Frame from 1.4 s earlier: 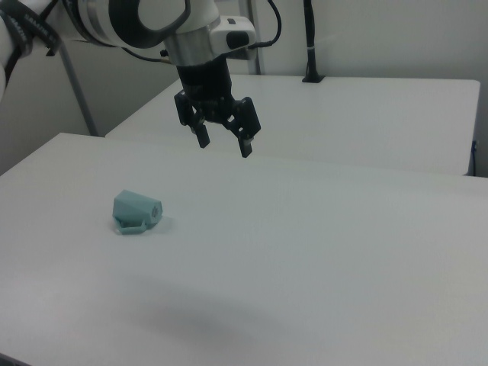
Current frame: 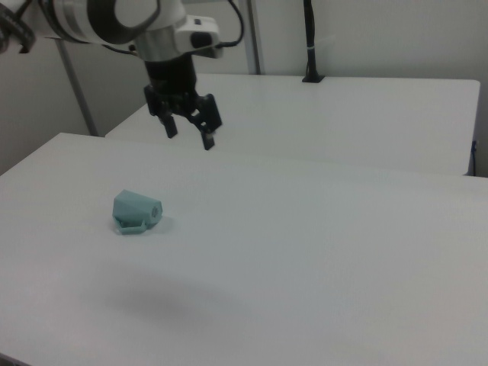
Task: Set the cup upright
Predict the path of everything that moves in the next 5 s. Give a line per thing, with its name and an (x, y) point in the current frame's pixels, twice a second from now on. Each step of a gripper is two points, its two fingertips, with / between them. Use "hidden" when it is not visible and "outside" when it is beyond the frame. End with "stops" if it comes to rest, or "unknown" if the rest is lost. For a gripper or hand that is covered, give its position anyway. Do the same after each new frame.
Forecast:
gripper: (210, 146)/(176, 135) (161, 134)/(133, 130) (131, 147)/(112, 149) (113, 154)/(98, 165) (100, 159)/(88, 177) (99, 166)/(89, 183) (105, 185)/(95, 202) (111, 181)/(103, 199) (127, 181)/(119, 199) (131, 189)/(123, 208) (134, 193)/(128, 211)

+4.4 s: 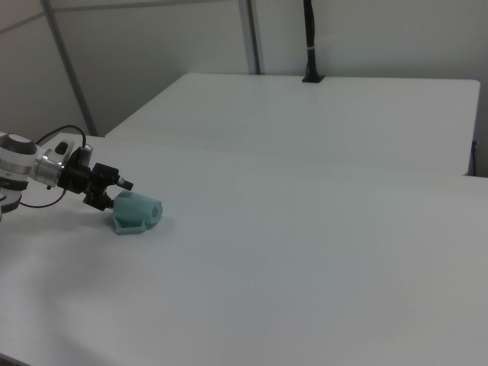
teal hexagonal mug: (136, 211) (138, 211) (139, 212) (141, 212) (147, 199) (153, 186) (161, 183) (177, 200) (198, 227) (198, 233) (199, 239)
gripper: (130, 189)/(123, 207) (134, 193)/(127, 211) (138, 194)/(135, 204) (143, 196)/(142, 199) (142, 189)/(142, 190) (158, 174)/(157, 175) (171, 172)/(170, 173) (192, 194)/(191, 194) (215, 227)/(213, 227) (214, 242)/(213, 242) (219, 247)/(209, 239)

